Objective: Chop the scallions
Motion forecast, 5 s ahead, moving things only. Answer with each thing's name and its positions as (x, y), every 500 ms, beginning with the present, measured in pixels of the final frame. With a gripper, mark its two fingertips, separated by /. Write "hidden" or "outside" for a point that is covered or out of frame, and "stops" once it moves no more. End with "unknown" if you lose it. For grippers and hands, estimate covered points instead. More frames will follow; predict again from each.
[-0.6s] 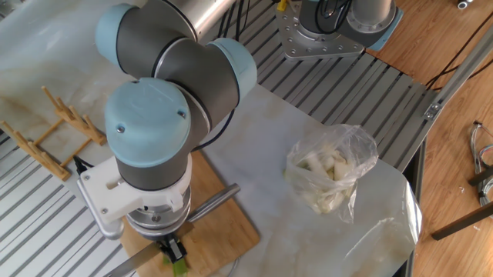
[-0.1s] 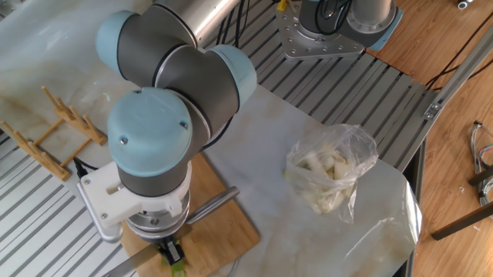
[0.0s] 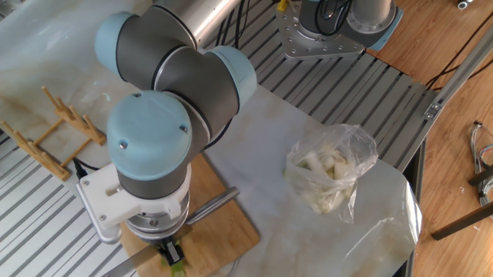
gripper: (161, 236)/(161, 235) (158, 235)/(158, 235) (156, 234)/(156, 234) (152, 239)/(152, 238) (146, 247)/(146, 247) stops

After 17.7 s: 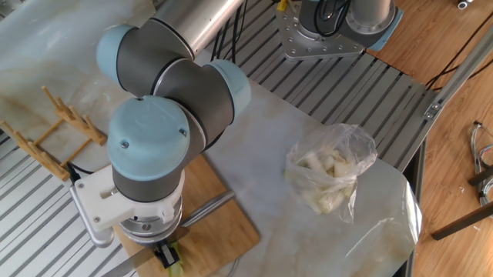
steel knife: (163, 239) (163, 239) (177, 218) (177, 207) (168, 211) (160, 218) (153, 228) (150, 233) (151, 236) (152, 239) (155, 236)
gripper: (146, 247)/(146, 247) (146, 247)/(146, 247) (175, 223)/(174, 223) (176, 214)/(175, 213) (164, 215)/(164, 215) (154, 232)/(154, 232) (146, 238)/(146, 238) (142, 240)/(142, 239) (142, 244)/(142, 244) (145, 246)/(145, 245) (151, 240)/(150, 240)

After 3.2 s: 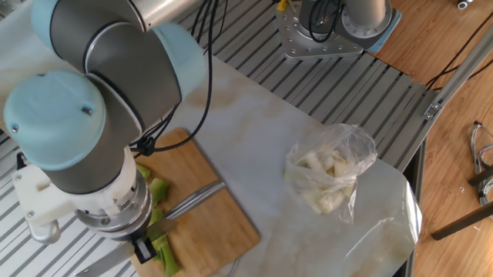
steel knife: (149, 232) (150, 235) (151, 238) (153, 238) (157, 233) (160, 227) stops
green scallion stalk: (162, 242) (162, 243) (163, 244) (164, 243) (169, 239) (172, 236) stops
gripper: (144, 238)/(143, 238) (142, 242)/(141, 241) (143, 246)/(143, 245) (147, 244)/(147, 244) (152, 239)/(152, 238) (154, 231)/(154, 231) (155, 233)/(155, 232) (155, 234)/(155, 233) (154, 232)/(154, 231) (155, 233)/(155, 233) (155, 236)/(155, 235)

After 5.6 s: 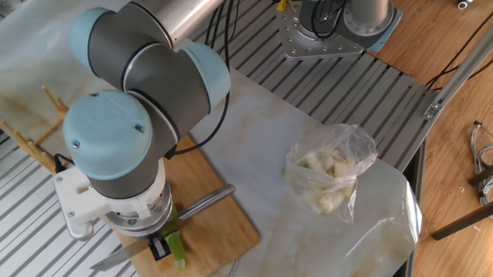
steel knife: (162, 229) (163, 230) (164, 229) (171, 225) (174, 224) (175, 225) (175, 228) (177, 227) (181, 222) (186, 216) (187, 214)
green scallion stalk: (173, 235) (173, 235) (175, 234) (180, 235) (180, 235) (181, 237) (183, 238) (184, 238) (187, 234) (191, 229) (193, 225)
gripper: (156, 235)/(155, 234) (157, 237)/(156, 237) (160, 235)/(159, 235) (165, 230)/(165, 230) (169, 228)/(169, 227) (169, 231)/(169, 231) (169, 235)/(169, 234) (172, 234)/(172, 233) (176, 226)/(176, 225) (182, 220)/(182, 220) (184, 220)/(184, 219)

